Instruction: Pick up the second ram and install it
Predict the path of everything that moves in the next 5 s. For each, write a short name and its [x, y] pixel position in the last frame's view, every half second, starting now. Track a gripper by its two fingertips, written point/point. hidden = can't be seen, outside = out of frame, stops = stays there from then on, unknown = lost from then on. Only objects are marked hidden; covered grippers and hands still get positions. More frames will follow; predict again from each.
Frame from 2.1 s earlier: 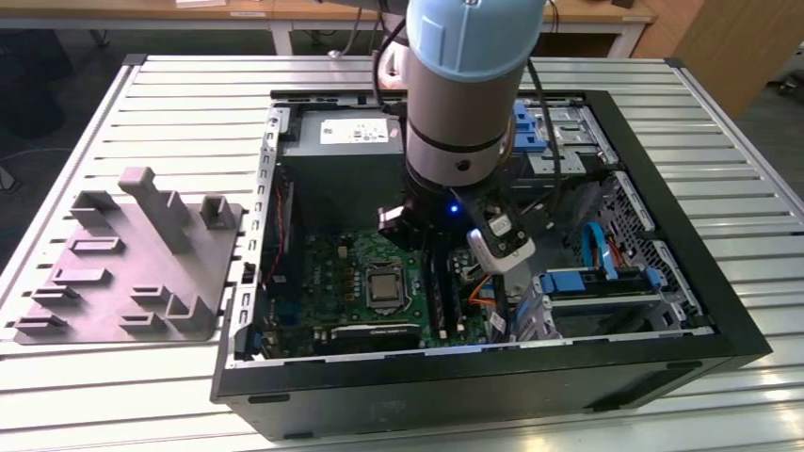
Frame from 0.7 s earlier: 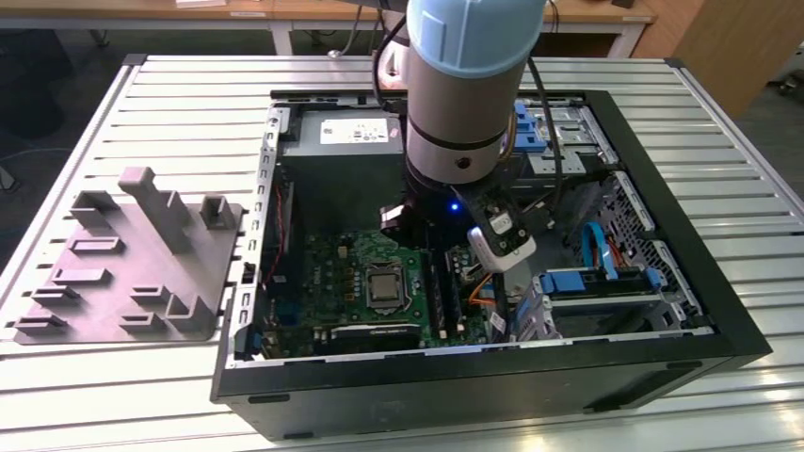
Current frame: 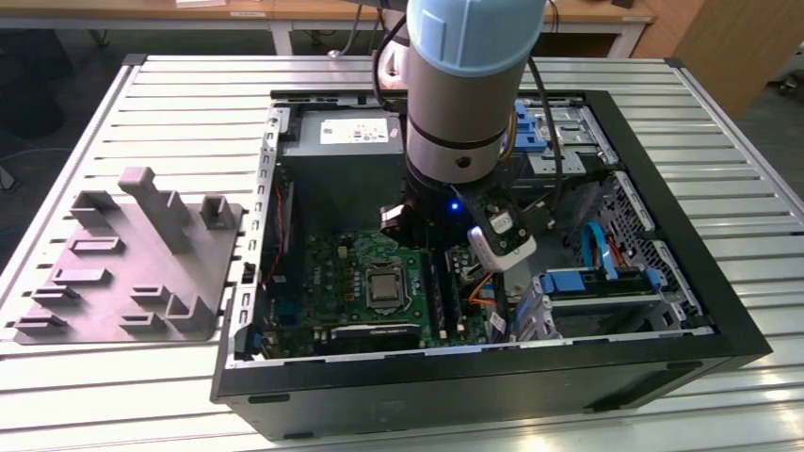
gripper: [440, 264]/[440, 264] [440, 264]/[440, 264] [440, 262]/[440, 262] [439, 256]/[439, 256] [438, 250]/[438, 250] [437, 245]/[437, 245] [436, 239]/[436, 239] stops

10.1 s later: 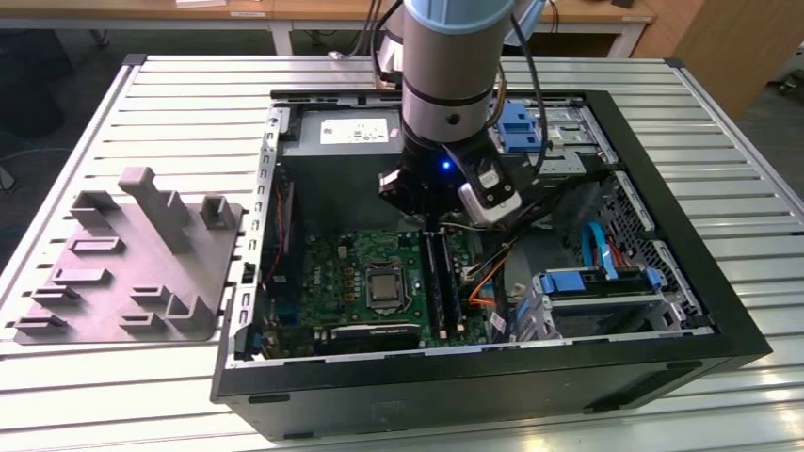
gripper: [435, 232]/[435, 232] [435, 232]/[435, 232] [435, 232]/[435, 232] [435, 232]/[435, 232] [436, 234]/[435, 234] [436, 236]/[436, 236] [437, 243]/[437, 243] [439, 253]/[439, 253] [441, 263]/[441, 263] [443, 272]/[442, 272] [444, 281]/[444, 281]

